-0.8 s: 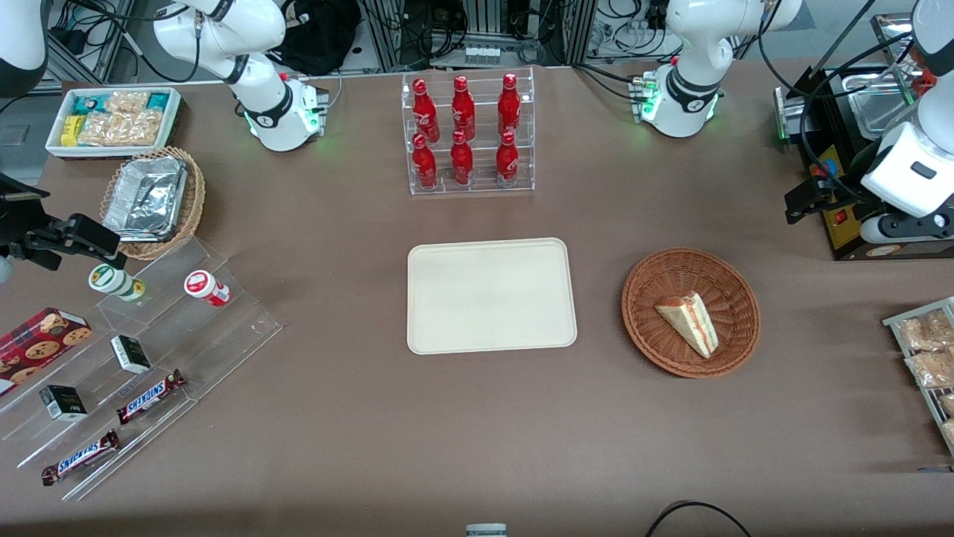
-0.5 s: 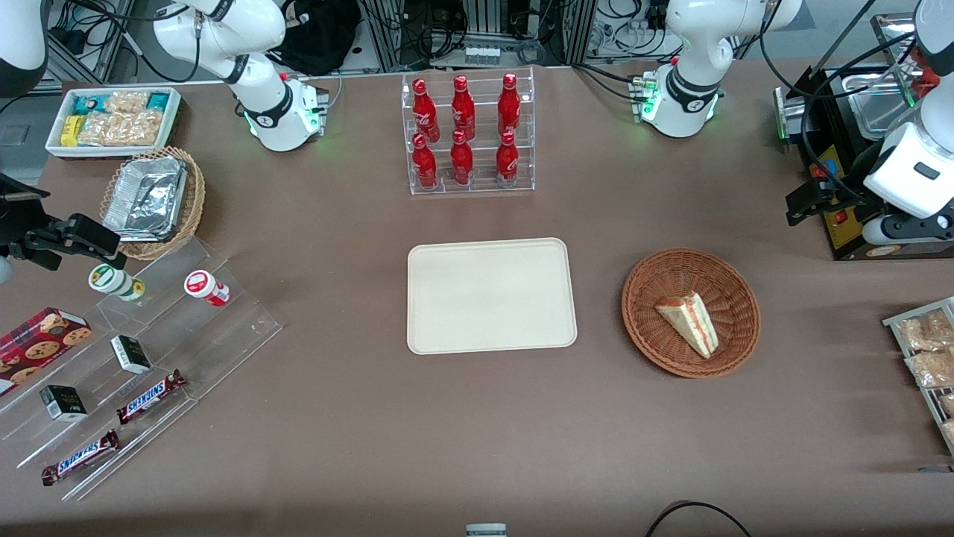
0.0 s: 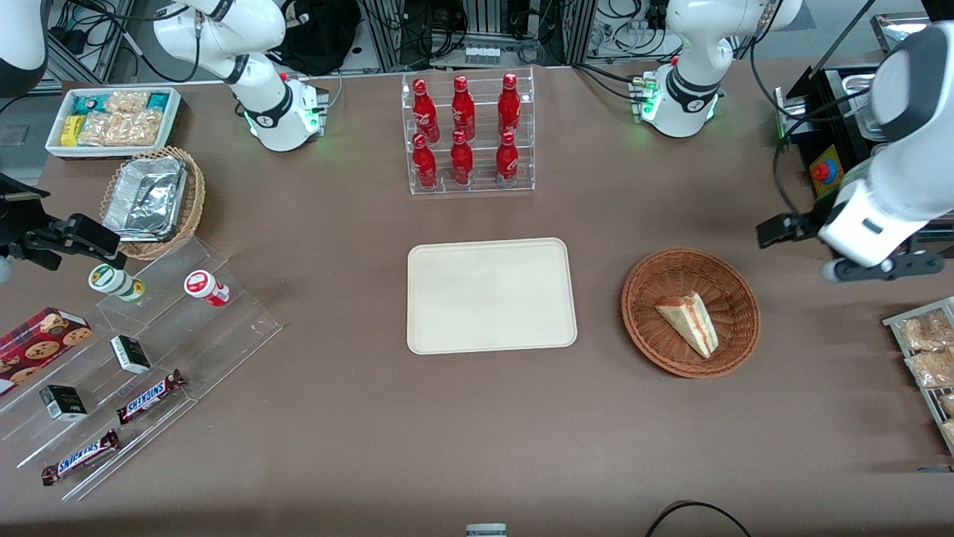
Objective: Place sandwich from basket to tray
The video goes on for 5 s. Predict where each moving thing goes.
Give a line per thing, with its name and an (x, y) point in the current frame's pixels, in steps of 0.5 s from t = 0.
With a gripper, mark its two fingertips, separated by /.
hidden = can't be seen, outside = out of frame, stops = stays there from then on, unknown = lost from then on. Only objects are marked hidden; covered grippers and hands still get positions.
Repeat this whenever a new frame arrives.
triangular sandwich: (689, 322) (689, 322) (689, 322) (689, 322) (689, 322) (689, 329) (687, 326) (612, 310) (556, 305) (505, 302) (493, 299)
gripper: (761, 244)/(817, 238) (714, 291)/(755, 270) (690, 305)/(721, 282) (679, 311)/(709, 288) (676, 315)/(704, 293) (682, 318)/(690, 312) (688, 315)/(697, 309) (606, 286)/(616, 283) (521, 265)/(532, 264) (495, 278)/(505, 278) (486, 280)/(497, 279)

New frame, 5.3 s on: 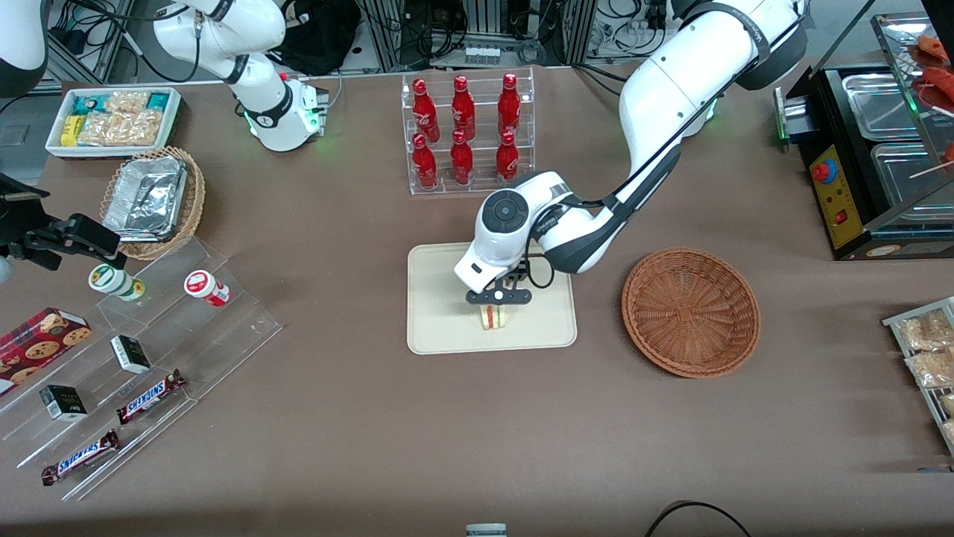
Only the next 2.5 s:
gripper: (480, 283)/(505, 282) (491, 299)/(534, 292) (595, 309)/(640, 288) (666, 286)/(715, 265) (747, 236)/(803, 225) (786, 226)/(844, 217)

